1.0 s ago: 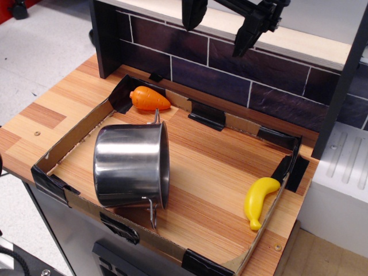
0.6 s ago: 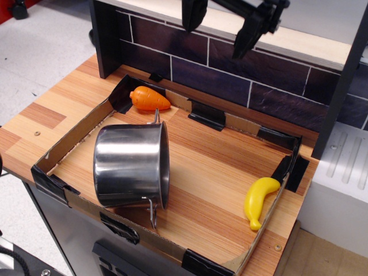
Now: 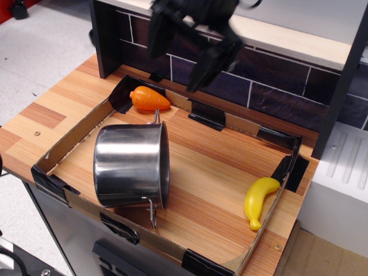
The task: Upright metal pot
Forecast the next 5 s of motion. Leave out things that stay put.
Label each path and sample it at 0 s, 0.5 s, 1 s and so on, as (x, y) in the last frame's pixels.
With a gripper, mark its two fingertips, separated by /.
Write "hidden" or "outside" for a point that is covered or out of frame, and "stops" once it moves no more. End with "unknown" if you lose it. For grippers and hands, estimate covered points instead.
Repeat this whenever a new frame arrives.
metal pot: (132, 166) (131, 166) (131, 165) (128, 163) (125, 163) (134, 160) (162, 140) (170, 142) (168, 154) (167, 158) (167, 158)
black robot gripper: (152, 57)/(191, 91) (125, 93)/(167, 127) (116, 107)/(162, 139) (120, 111)/(160, 144) (129, 126)/(155, 143) (126, 119)/(138, 125) (130, 102)/(138, 106) (137, 109)/(144, 114) (134, 120)/(141, 125) (120, 95)/(149, 117) (118, 64)/(160, 94)

